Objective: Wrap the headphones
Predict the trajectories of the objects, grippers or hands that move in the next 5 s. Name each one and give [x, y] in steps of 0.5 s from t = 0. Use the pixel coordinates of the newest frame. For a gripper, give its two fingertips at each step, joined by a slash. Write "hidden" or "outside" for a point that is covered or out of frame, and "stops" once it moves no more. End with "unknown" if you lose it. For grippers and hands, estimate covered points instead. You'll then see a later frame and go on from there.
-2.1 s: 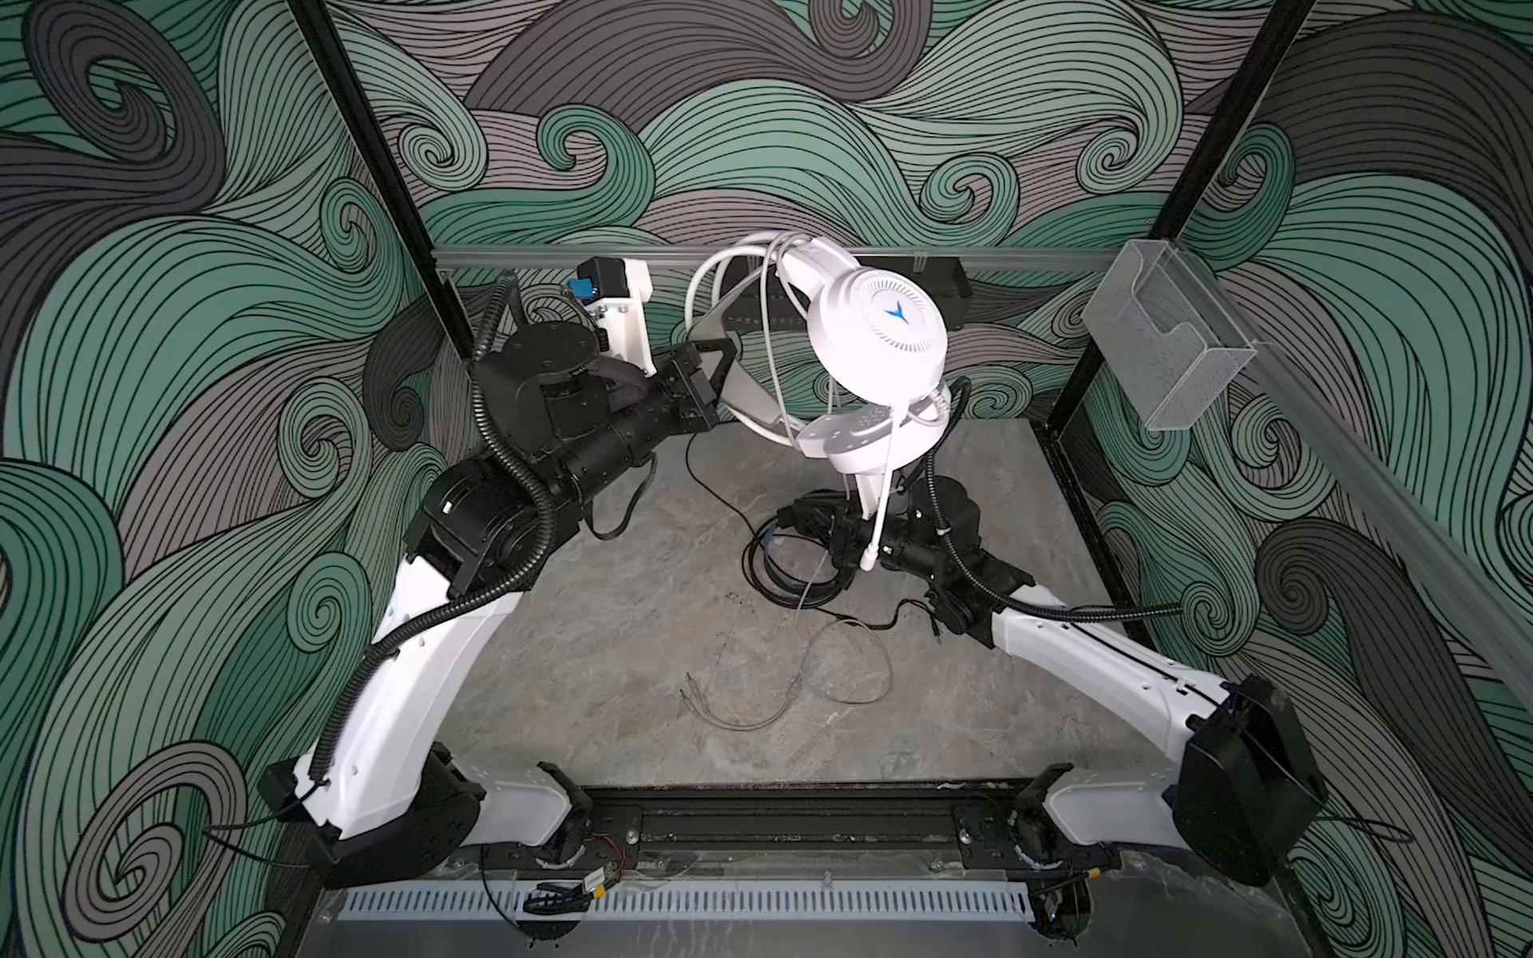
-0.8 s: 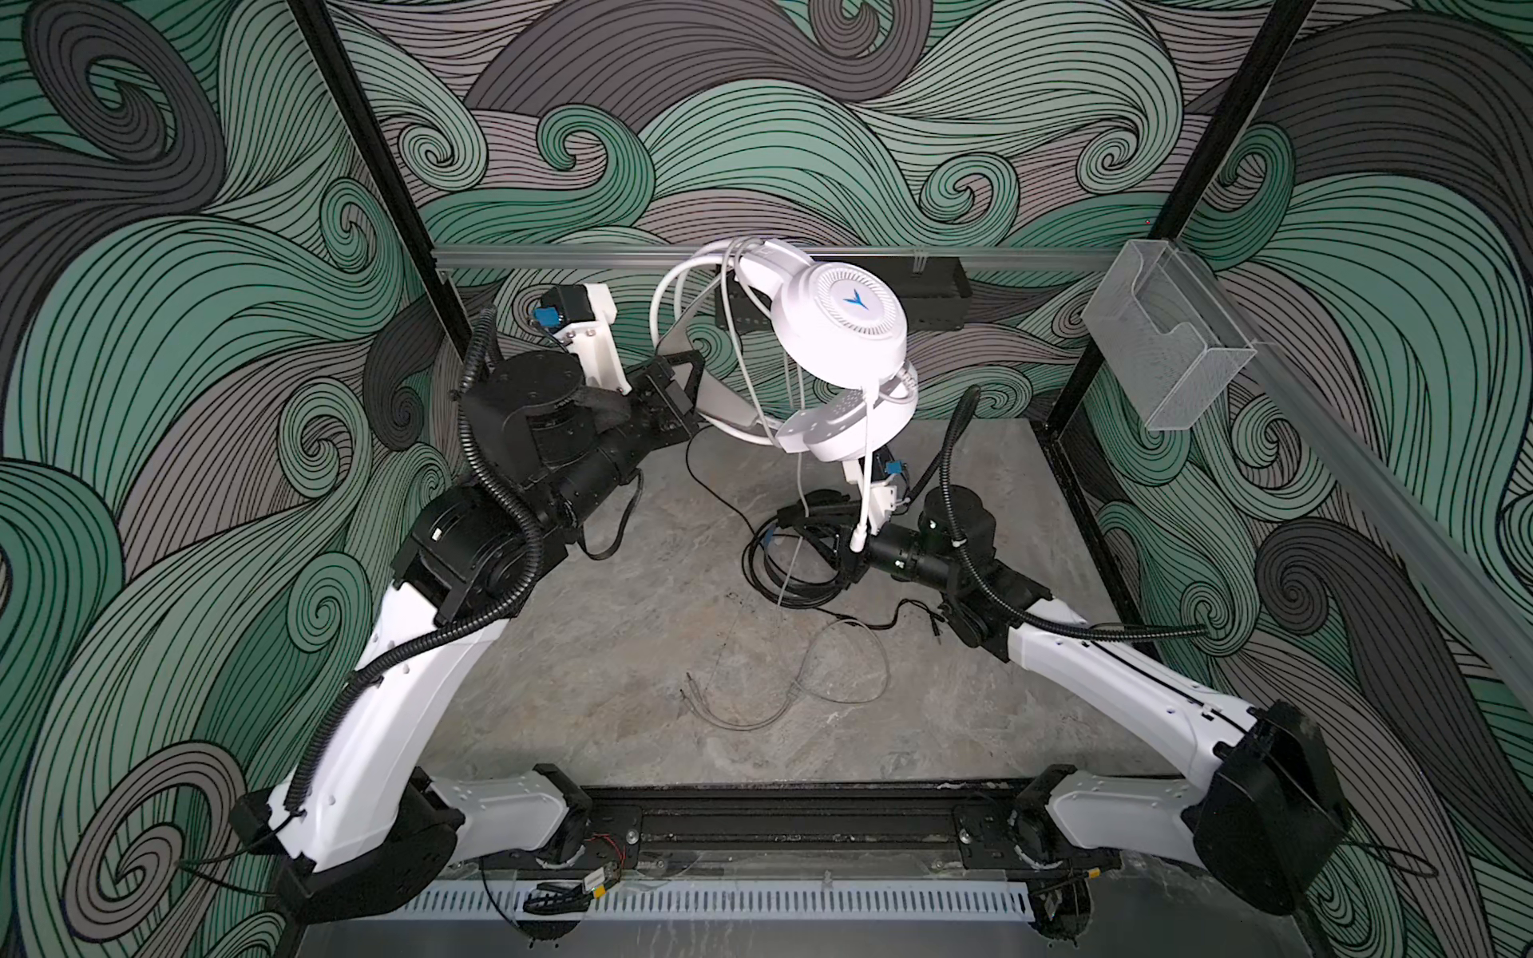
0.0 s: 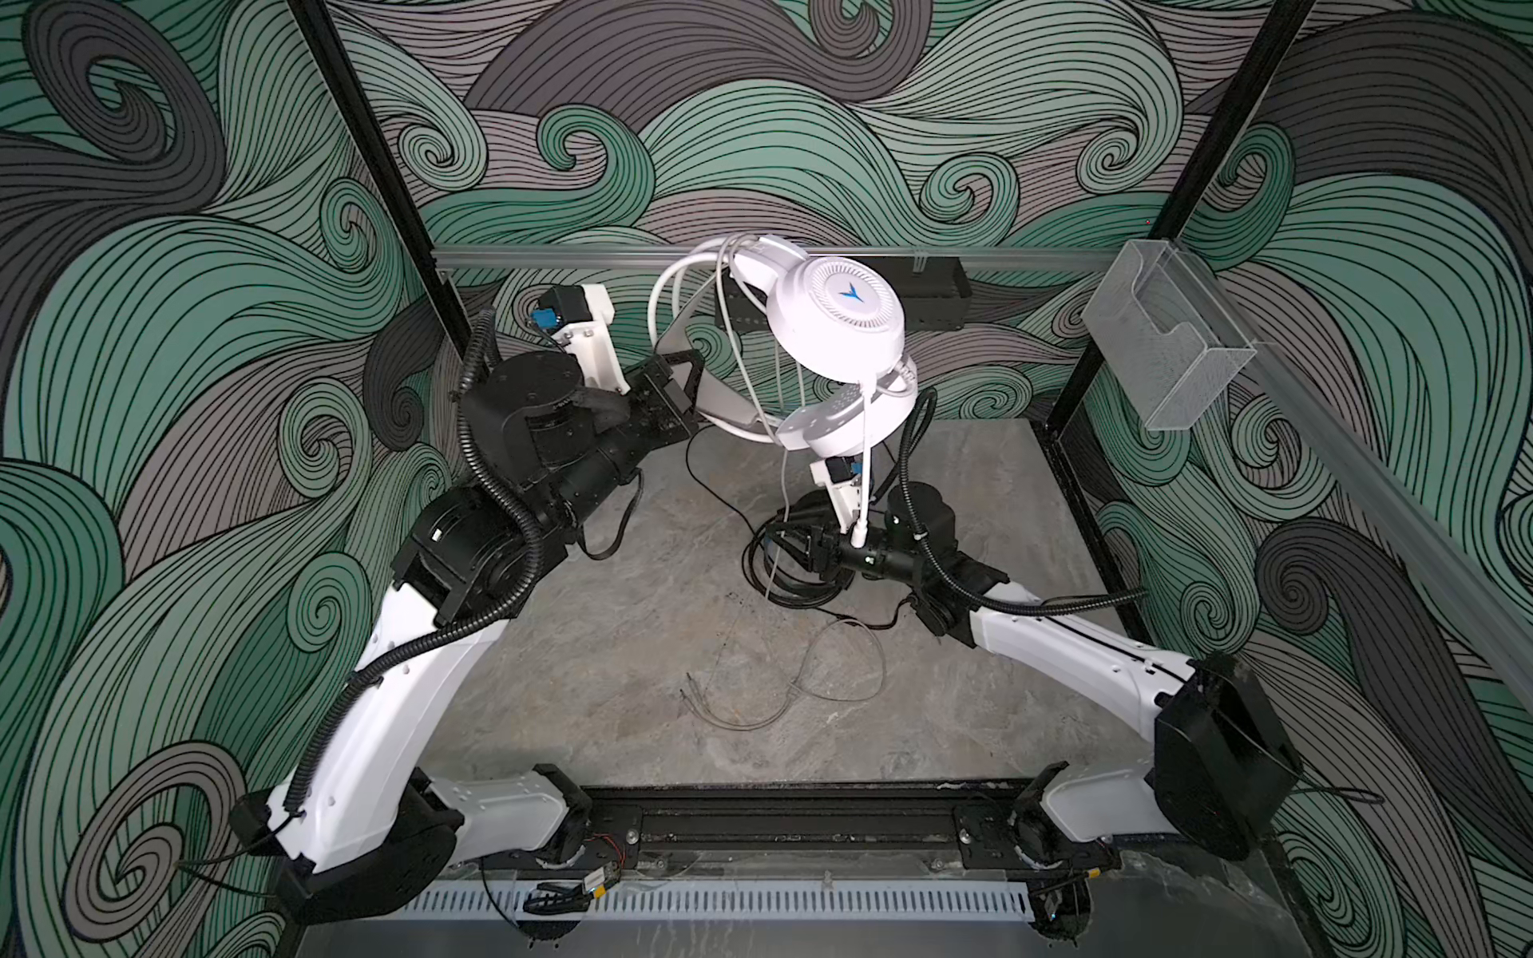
white headphones with grey cable: [793, 345] [786, 335] [742, 307] [728, 297] [738, 354] [771, 443] [778, 489] [785, 535] [796, 547] [814, 519] [838, 464]
robot's left gripper: [695, 357]/[696, 357] [689, 355]/[690, 354] [656, 343]/[657, 342] [642, 341]/[643, 340] [636, 380]/[637, 379] [680, 422]/[681, 422] [690, 460]/[691, 460] [697, 484]/[698, 485] [714, 484]/[715, 485] [729, 440]/[730, 440] [741, 400]/[742, 401]
robot's right gripper: [767, 529]/[776, 521] [756, 537]/[759, 534] [770, 553]/[770, 552] [770, 595]/[770, 594] [789, 610]/[789, 609] [793, 578]/[793, 577] [823, 516]/[823, 515] [857, 468]/[857, 467] [847, 478]/[853, 472] [837, 468]/[843, 462] [833, 459]/[835, 456]

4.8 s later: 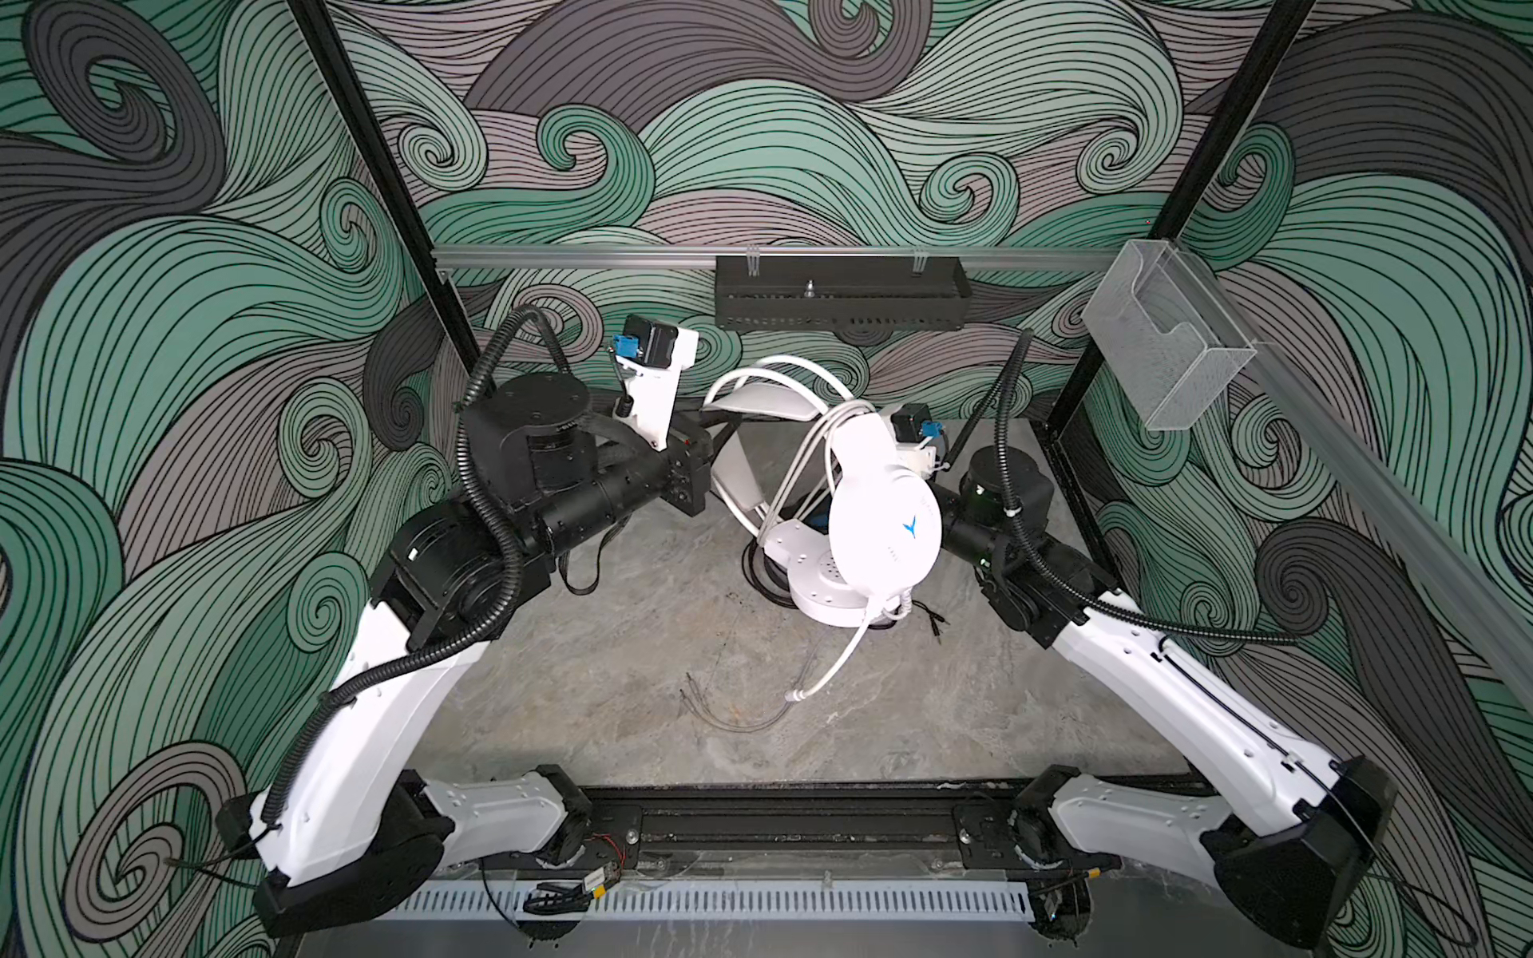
white headphones with grey cable: [829, 501] [851, 408] [844, 354] [826, 313] [775, 281] [753, 314] [766, 397] [775, 440] [774, 455] [774, 469] [775, 479]
robot's left gripper: [737, 415]/[738, 415] [744, 354]/[745, 354] [739, 325]/[740, 324] [714, 322]/[715, 321] [669, 311]/[669, 310] [652, 346]/[653, 345] [664, 404]/[665, 404] [685, 424]/[686, 424] [670, 435]/[671, 436] [675, 449]/[676, 449] [679, 454]/[680, 454]
robot's right gripper: [836, 463]/[838, 461] [827, 475]/[834, 469] [822, 495]/[828, 490] [824, 516]/[825, 515] [803, 551]/[803, 550] [785, 578]/[786, 577] [784, 559]/[785, 558] [805, 538]/[805, 537] [793, 541]/[793, 540] [741, 586]/[742, 585] [727, 585]/[727, 584]

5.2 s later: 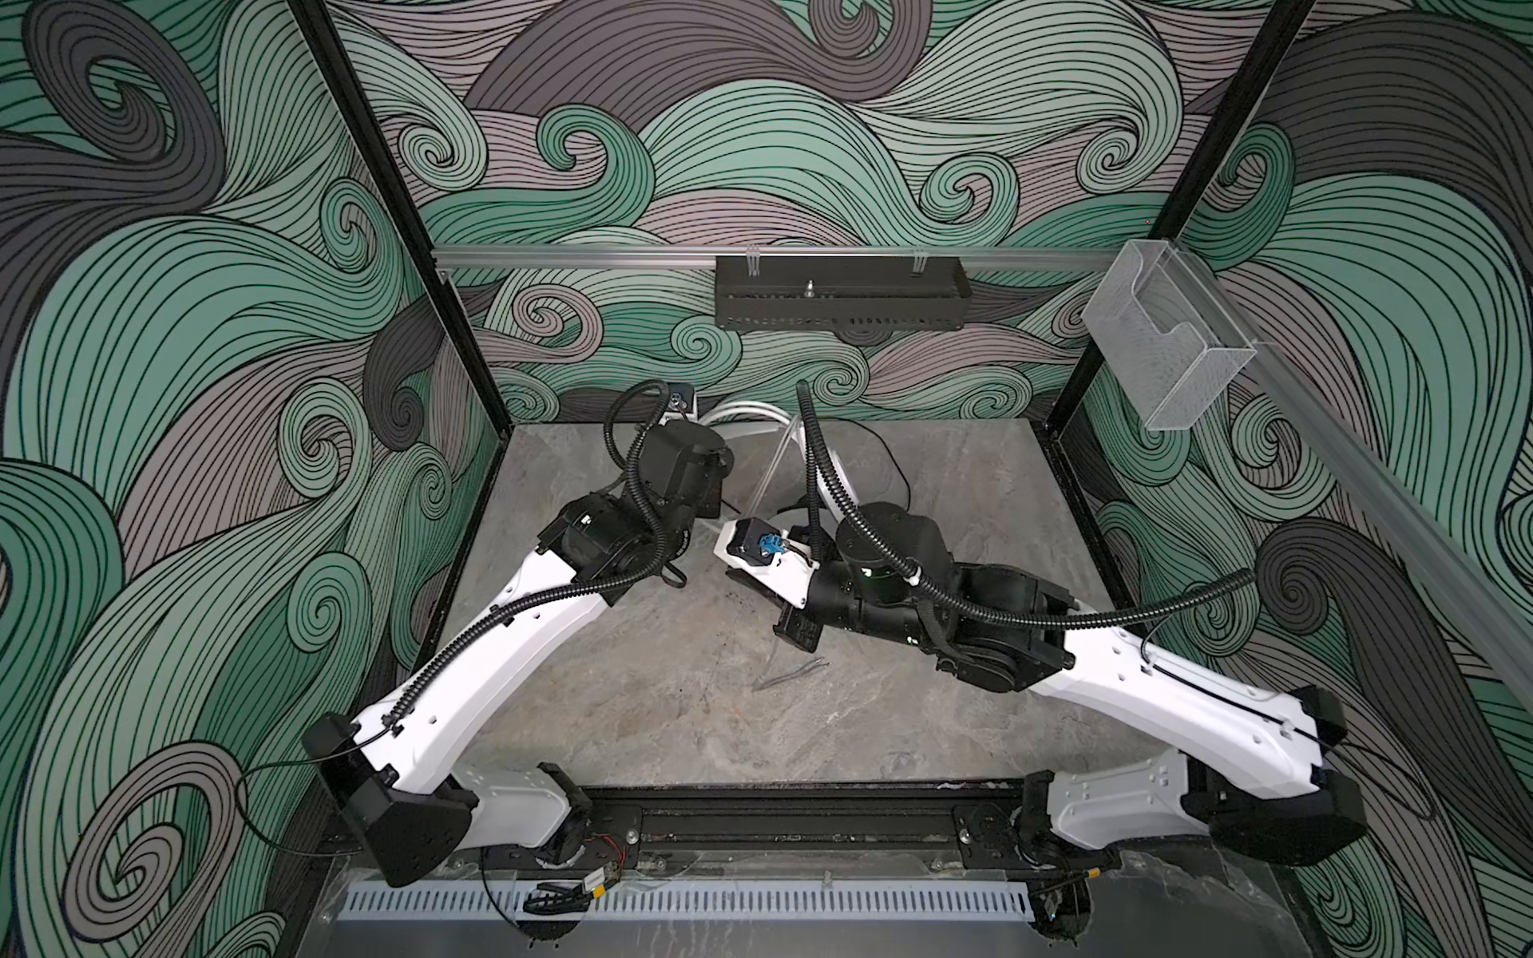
white headphones with grey cable: [776, 484] [773, 490] [773, 504] [780, 531] [792, 545] [800, 541] [819, 500] [835, 430] [829, 416] [829, 402] [830, 390]
robot's left gripper: [684, 458]/[686, 458] [668, 453]/[670, 453] [672, 450]/[673, 451] [697, 472]/[699, 473] [710, 487]/[711, 487] [712, 464]/[713, 464] [727, 434]/[728, 434] [724, 394]/[725, 394] [724, 394]/[725, 393] [724, 386]/[725, 386] [729, 377]/[730, 377]
robot's right gripper: [729, 574]/[730, 573] [772, 554]/[772, 553] [821, 497]/[821, 496] [838, 461]/[839, 460] [854, 463]/[859, 458] [846, 470]/[853, 462] [855, 448]/[868, 437] [847, 462]/[855, 456] [828, 480]/[839, 472] [824, 510]/[834, 504] [811, 517]/[819, 512]

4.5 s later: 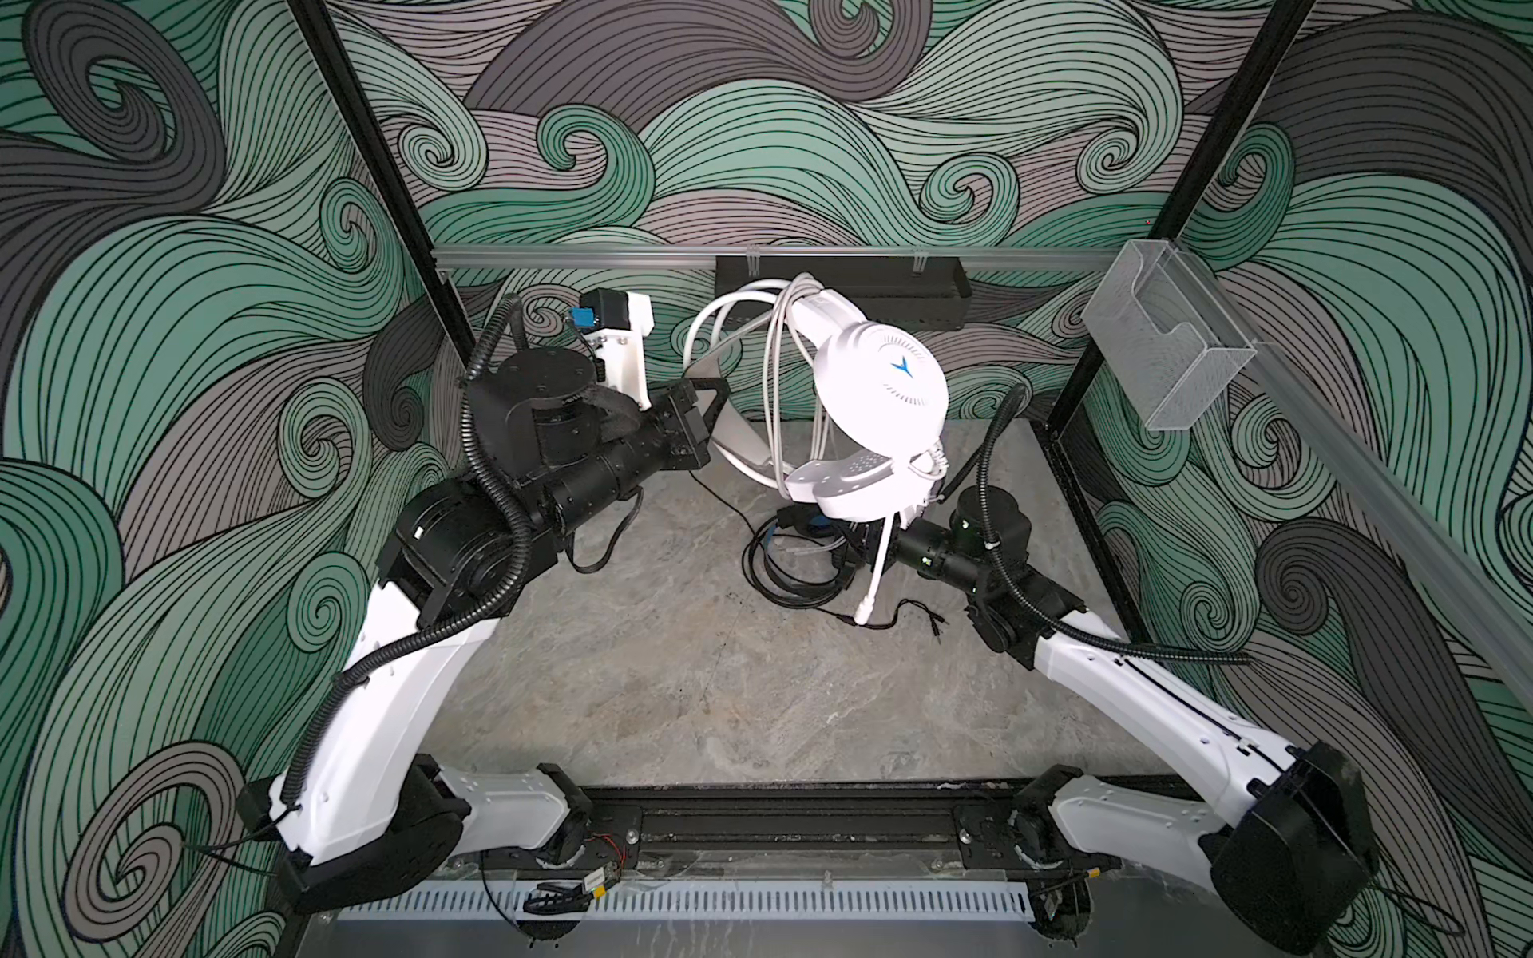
white headphones with grey cable: [829, 402] [830, 390] [831, 378] [822, 366] [776, 333] [747, 357] [759, 449] [763, 517] [767, 558] [778, 572] [778, 587]
robot's left gripper: [724, 387]/[725, 387] [728, 377]/[729, 377] [731, 371]/[732, 371] [725, 371]/[726, 370] [677, 362]/[678, 361] [646, 381]/[647, 381] [669, 441]/[671, 441] [675, 478]/[676, 478] [688, 502]/[689, 503] [707, 513]/[708, 513] [713, 527]/[714, 527]
robot's right gripper: [825, 509]/[835, 502] [812, 517]/[820, 511] [808, 525]/[809, 524] [811, 558]/[811, 557] [810, 613]/[811, 612] [789, 635]/[789, 634] [762, 588]/[762, 587] [785, 516]/[785, 515] [835, 476]/[835, 475] [859, 495]/[859, 494] [825, 520]/[826, 519]

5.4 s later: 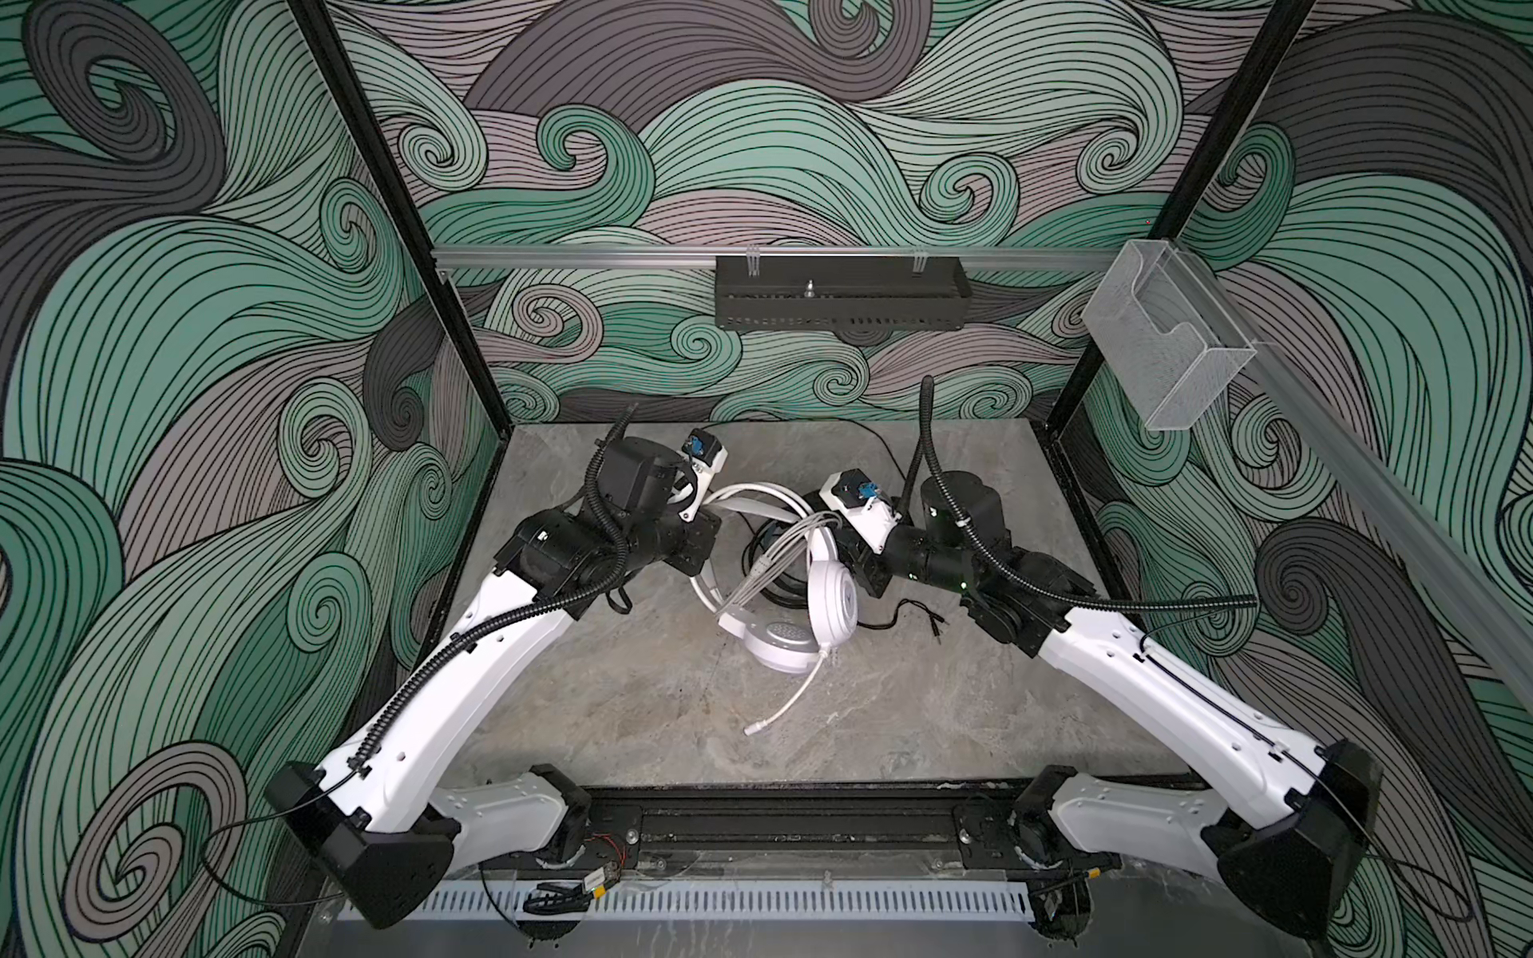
white headphones with grey cable: [776, 582] [764, 580] [759, 587] [751, 589] [724, 554] [693, 511] [654, 485] [631, 488] [628, 503] stops
robot's left gripper: [710, 521]/[711, 521] [695, 526]/[696, 526] [688, 540]/[689, 540] [674, 554]/[675, 555] [662, 560]/[663, 560] [627, 528]/[628, 528] [595, 490]/[595, 490] [568, 506]/[569, 505] [570, 518]/[571, 517] [562, 531]/[577, 526] [526, 522]/[571, 509]
robot's right gripper: [817, 534]/[821, 526] [841, 532]/[851, 521] [848, 546]/[869, 529] [847, 568]/[881, 546] [854, 565]/[904, 539] [866, 553]/[921, 527] [876, 558]/[932, 532] [876, 559]/[932, 533] [873, 556]/[929, 530] [872, 553]/[927, 527] [875, 542]/[931, 514]

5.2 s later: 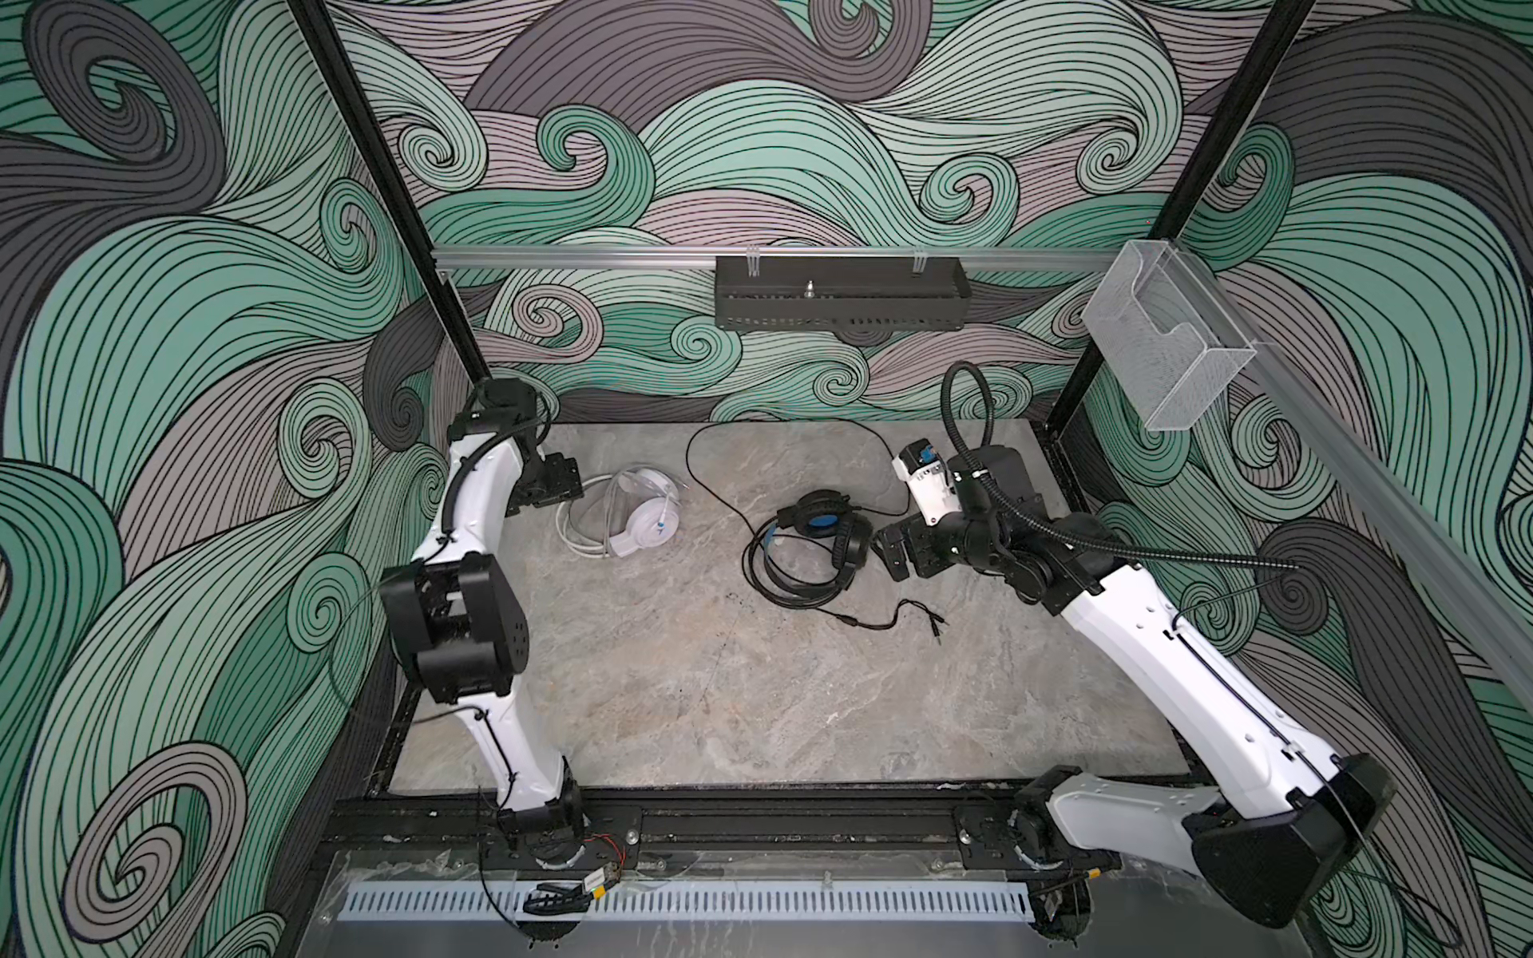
black and blue headphones: [807, 546] [807, 546] [807, 546] [813, 552] [830, 576] [807, 605] [787, 659] [781, 659] [783, 659] [794, 646] [806, 534]
robot's left gripper: [525, 509]/[577, 497] [721, 535]/[773, 535] [742, 584]/[790, 574] [762, 592]/[786, 586] [773, 583]/[773, 582] [740, 602]/[740, 602] [710, 650]/[718, 652] [684, 650]/[725, 658] [702, 665]/[728, 668] [717, 649]/[717, 649] [733, 489]/[734, 489]
robot's right gripper: [874, 541]/[930, 514] [891, 564]/[948, 547] [897, 568]/[955, 551] [895, 568]/[952, 546] [897, 561]/[954, 539] [901, 559]/[959, 536] [893, 558]/[950, 535] [891, 559]/[949, 536] [890, 559]/[947, 536] [890, 568]/[947, 544] [891, 600]/[937, 565]

